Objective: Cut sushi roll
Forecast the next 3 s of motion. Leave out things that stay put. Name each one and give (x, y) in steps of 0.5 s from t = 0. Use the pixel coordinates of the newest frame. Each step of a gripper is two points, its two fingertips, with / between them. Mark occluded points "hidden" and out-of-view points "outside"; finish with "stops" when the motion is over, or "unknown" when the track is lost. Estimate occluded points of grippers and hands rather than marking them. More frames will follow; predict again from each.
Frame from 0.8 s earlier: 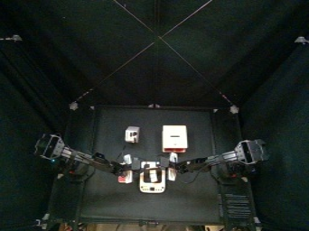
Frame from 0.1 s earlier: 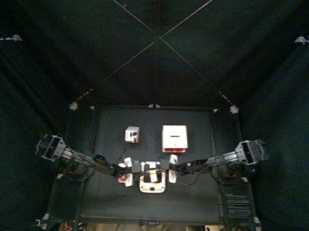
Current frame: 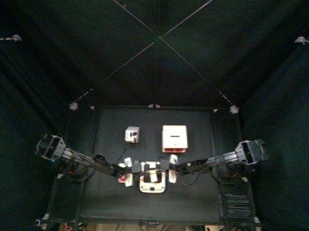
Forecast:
left gripper: (147, 172)/(147, 173) (147, 173)/(147, 175) (147, 174)/(147, 175) (147, 175)/(147, 176) (147, 176)/(147, 178) stops

